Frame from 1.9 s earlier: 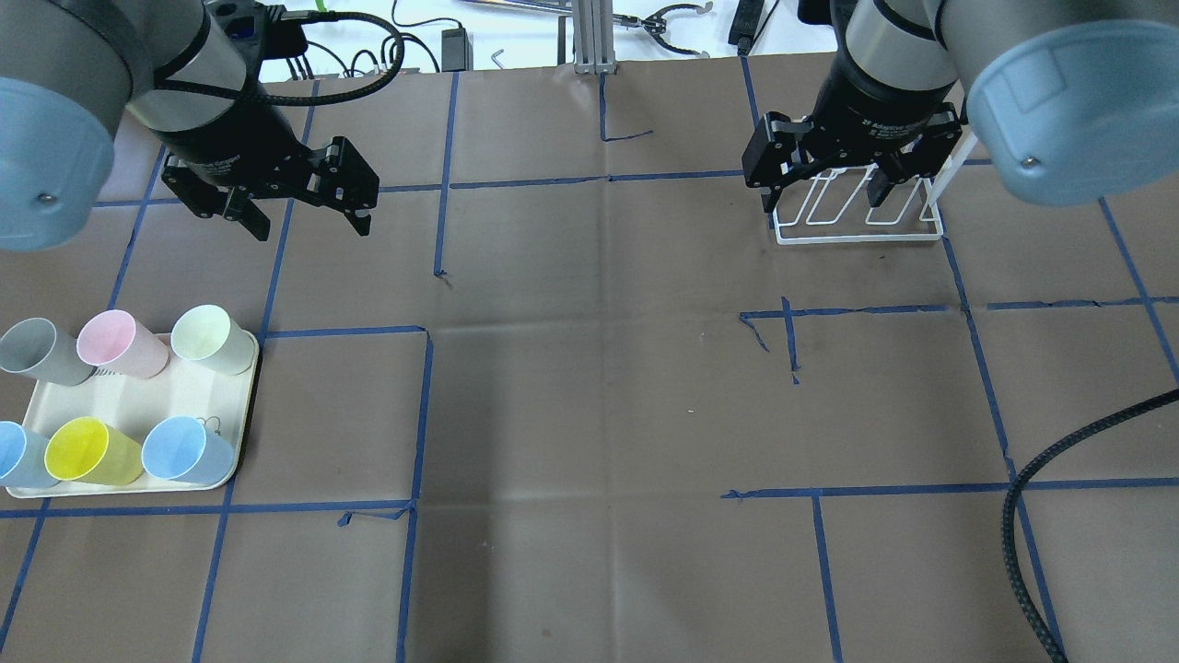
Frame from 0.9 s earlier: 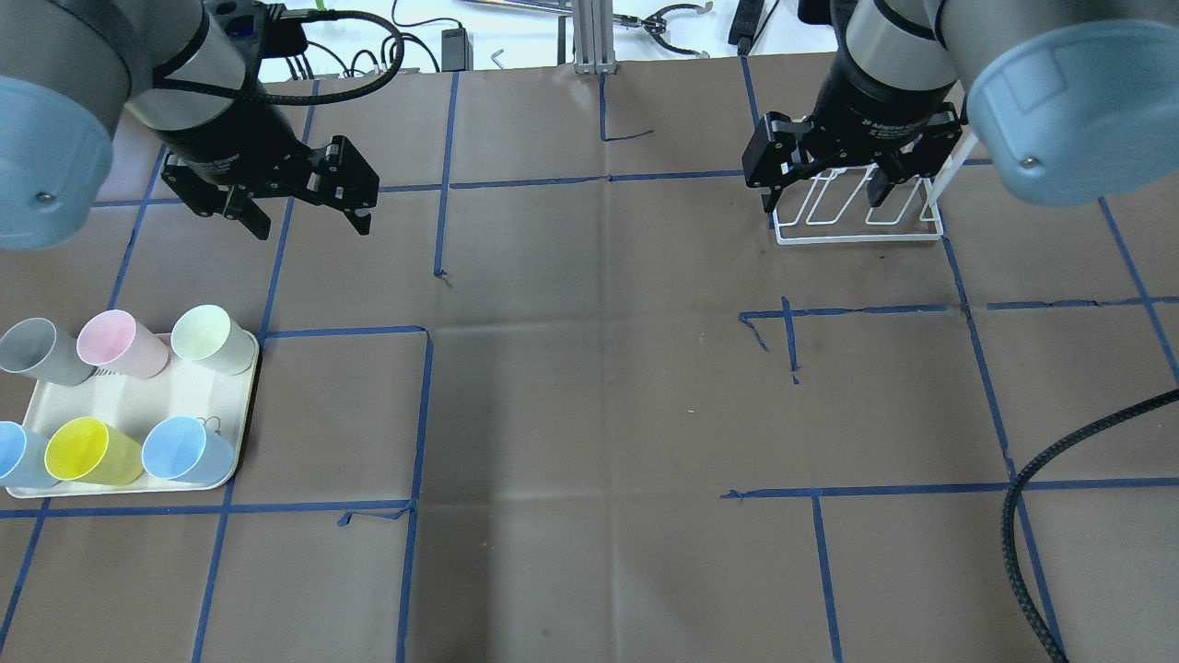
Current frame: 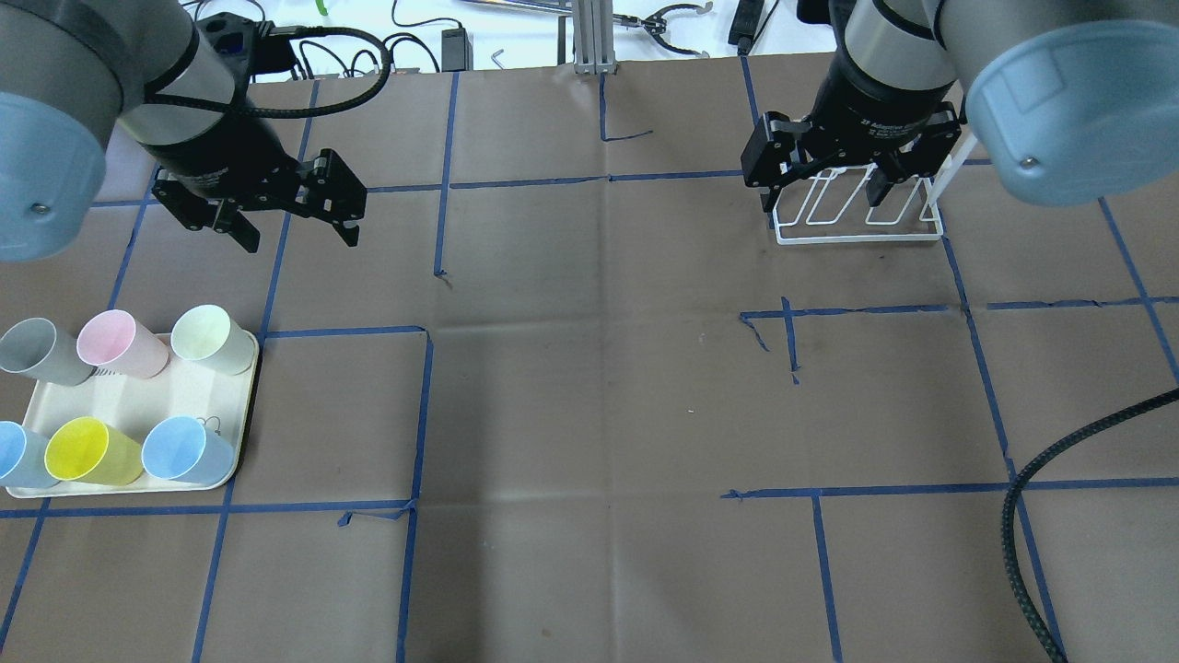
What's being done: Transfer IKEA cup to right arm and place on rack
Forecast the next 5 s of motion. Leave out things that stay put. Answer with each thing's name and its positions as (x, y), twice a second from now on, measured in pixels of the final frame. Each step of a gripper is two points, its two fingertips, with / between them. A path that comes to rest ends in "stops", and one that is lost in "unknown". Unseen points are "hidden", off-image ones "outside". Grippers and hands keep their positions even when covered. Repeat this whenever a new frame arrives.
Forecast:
white cup: (214, 341) (214, 341) (214, 341) (214, 341) (214, 341) (213, 341) (209, 340) (188, 324) (134, 268) (198, 187) (301, 115)
robot's left gripper: (256, 245)/(347, 239) (156, 250)/(243, 244) (141, 274)/(216, 271) (185, 315)/(252, 313) (202, 340)/(267, 338) (200, 340)/(264, 337) (203, 337)/(245, 336) (212, 322)/(214, 322) (147, 258)/(149, 258) (185, 178)/(187, 178) (324, 83)/(325, 82)
robot's right gripper: (769, 204)/(865, 200) (768, 204)/(864, 199) (764, 194)/(859, 191) (730, 140)/(818, 152) (686, 94)/(761, 135) (669, 62)/(719, 128) (649, 60)/(672, 140) (640, 64)/(656, 148) stops

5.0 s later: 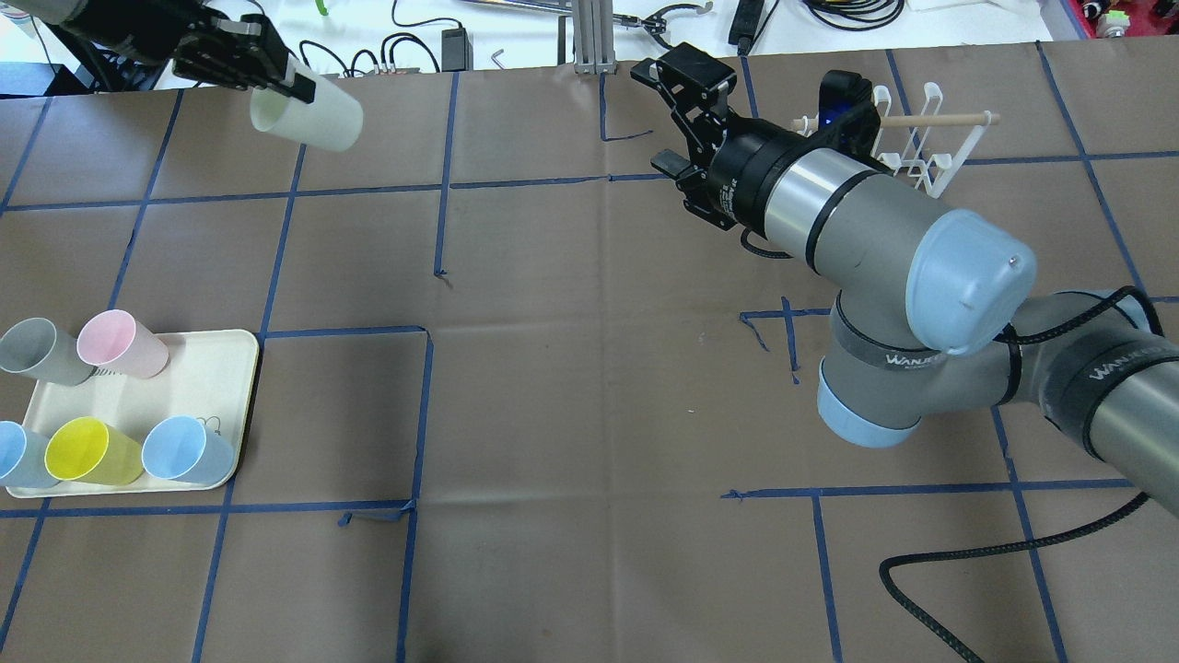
white cup: (308, 111) (433, 64) (529, 83) (581, 144) (590, 154) (591, 158) (591, 161) (590, 162) (585, 161) (588, 150) (613, 119)
robot's left gripper: (332, 76)/(333, 76) (435, 29)/(436, 29) (530, 83)/(531, 83) (584, 156)/(585, 157) (593, 172)/(595, 172) (594, 174)/(595, 175) (594, 174)/(595, 174) (594, 173)/(595, 173) (593, 167)/(595, 168) (554, 155)/(596, 165) (473, 133)/(528, 137)
robot's right gripper: (641, 68)/(657, 151) (646, 75)/(661, 158) (678, 95)/(689, 179) (686, 104)/(684, 192) (665, 122)/(663, 209) (630, 121)/(630, 208) (607, 111)/(609, 197) (599, 114)/(601, 191) (594, 119)/(596, 183) (597, 112)/(599, 176) (633, 63)/(635, 128)

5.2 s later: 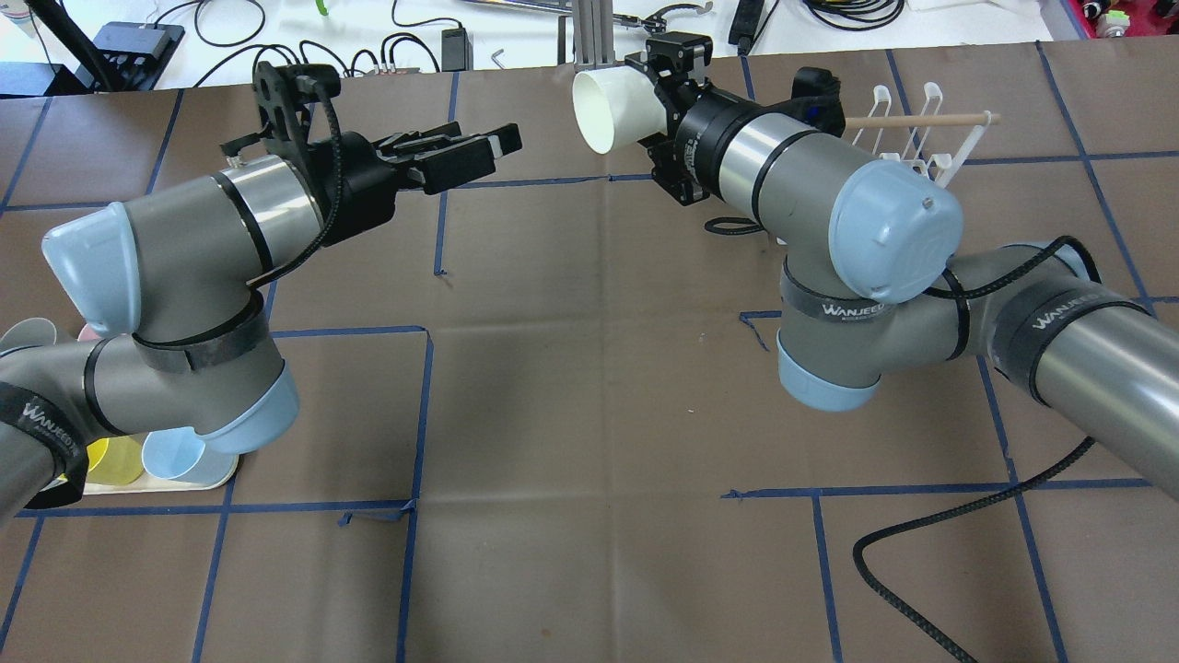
white cup: (623, 107) (727, 79) (797, 62) (810, 58) (823, 55) (828, 60) (823, 86) (819, 118) (827, 125) stops
robot's left gripper: (440, 127)/(494, 125) (350, 131)/(412, 108) (288, 175)/(369, 152) (280, 189)/(370, 179) (257, 215)/(350, 215) (193, 282)/(285, 279) (92, 373)/(180, 370) (73, 414)/(155, 413) (134, 434)/(208, 432) (165, 454)/(235, 452) (167, 462)/(231, 462)
robot's right gripper: (656, 50)/(664, 112) (725, 14)/(754, 61) (797, 12)/(846, 34) outside (823, 9)/(876, 10) (817, 23)/(868, 24) (812, 48)/(862, 50) (807, 57)/(866, 60) (806, 48)/(875, 51) outside/(890, 6) outside

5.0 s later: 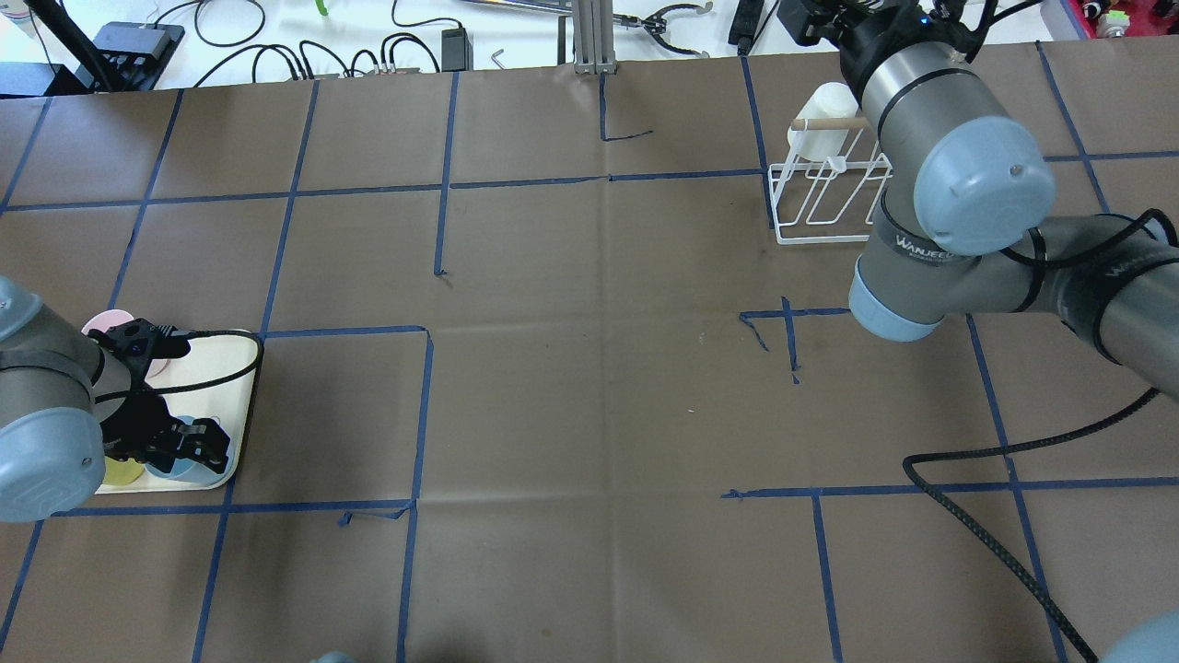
light blue cup: (182, 451) (155, 432) (96, 364) (68, 243) (153, 151) (310, 61) (426, 81) (505, 142) (514, 141) stops
robot's left gripper: (166, 463)/(230, 462) (183, 461)/(195, 461) (124, 385)/(126, 385) (78, 242)/(81, 242) (214, 86)/(216, 86) (367, 42)/(368, 42) (476, 123)/(477, 124) (514, 171)/(515, 173) (531, 171)/(533, 172) stops
robot's right gripper: outside (741, 5)/(803, 46) (697, 17)/(730, 85) (698, 31)/(711, 111) (699, 31)/(702, 117) (704, 31)/(697, 120) (678, 44)/(672, 134) (676, 55)/(669, 146) (634, 87)/(634, 176) (595, 99)/(606, 183) (559, 104)/(578, 186)

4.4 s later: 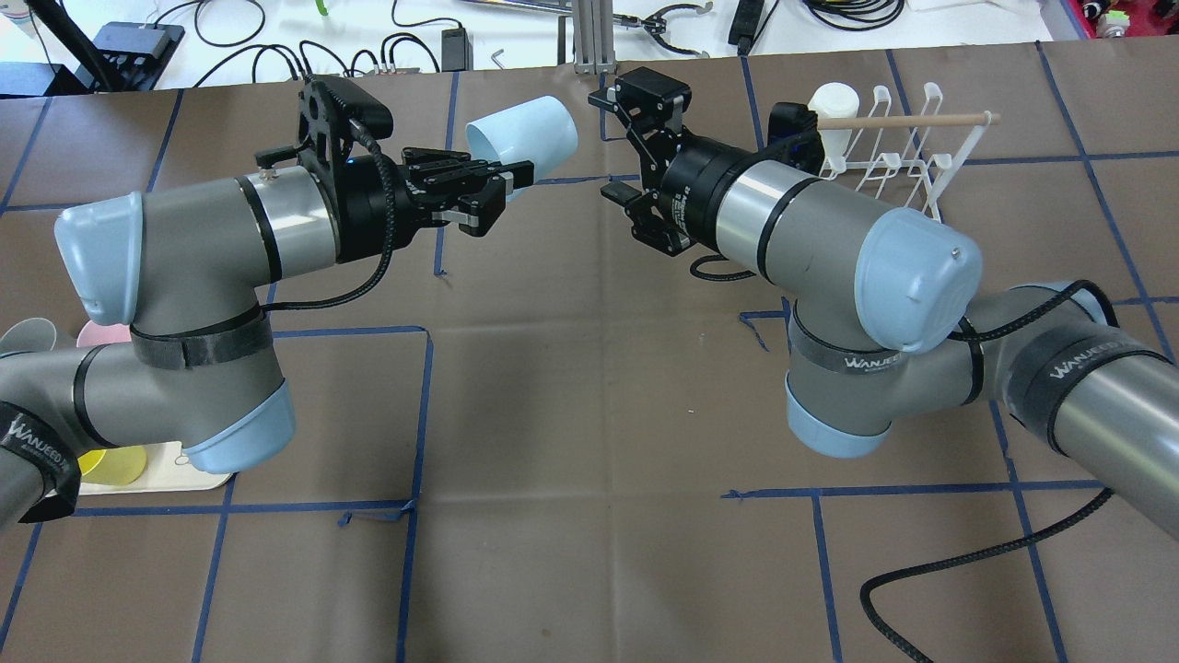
light blue cup: (521, 140) (520, 140) (520, 140) (518, 140) (516, 141) (515, 142) (516, 140) (588, 89) (686, 50) (791, 29) (904, 34)
robot's left gripper: (531, 169)/(533, 170) (531, 168)/(533, 169) (530, 167)/(532, 168) (530, 167)/(532, 168) (530, 167)/(532, 168) (529, 164)/(531, 165) (502, 150)/(538, 165) (375, 119)/(435, 130) (291, 122)/(360, 116) (276, 140)/(355, 130) (269, 193)/(359, 190)
robot's right gripper: (600, 97)/(609, 182) (563, 105)/(582, 187) (545, 99)/(567, 180) (522, 89)/(546, 169) (514, 89)/(537, 164) (512, 98)/(531, 159) (513, 97)/(532, 158) (575, 48)/(589, 111) outside/(714, 45) outside/(836, 19) outside/(942, 11)

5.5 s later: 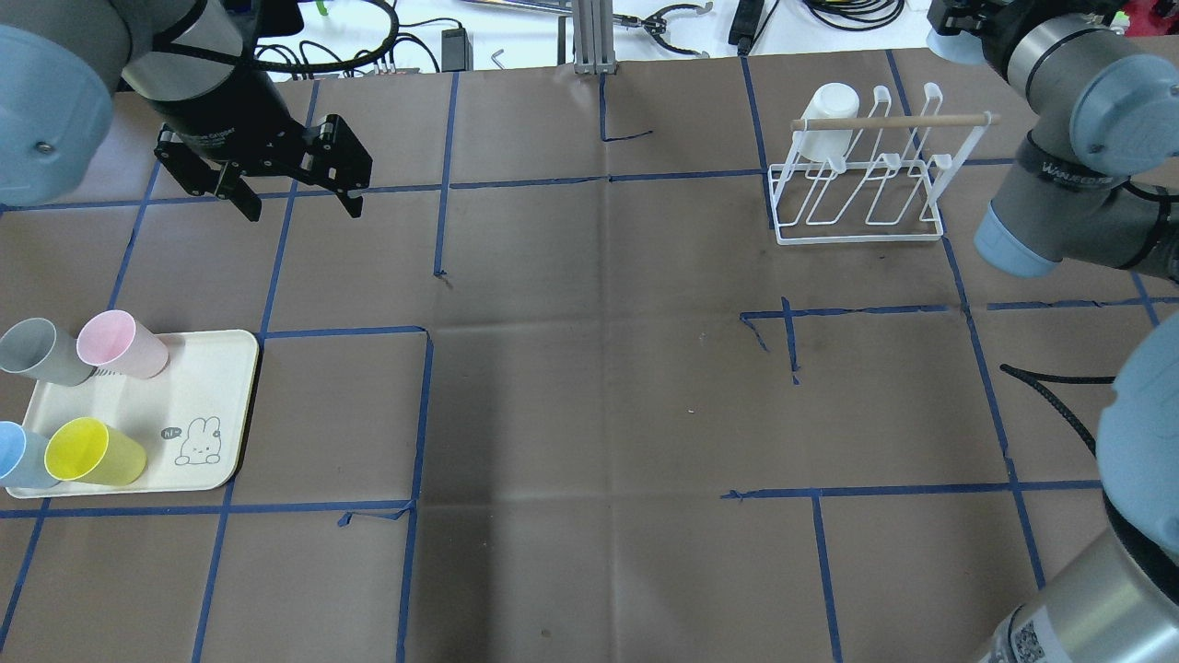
light blue cup: (962, 31) (957, 43) (952, 55) (943, 71) (927, 96) (916, 114) (916, 114) (916, 114) (916, 114) (916, 114) hidden
robot's left gripper: (262, 212)/(355, 208) (262, 232)/(356, 224) stops
robot's right gripper: outside (940, 11)/(994, 12) (930, 28)/(982, 30) (924, 42)/(975, 44) (917, 43)/(987, 46) outside/(1010, 2) outside/(994, 9) (869, 54)/(946, 65) (878, 129)/(969, 138) (873, 183)/(979, 187) (834, 195)/(941, 199)

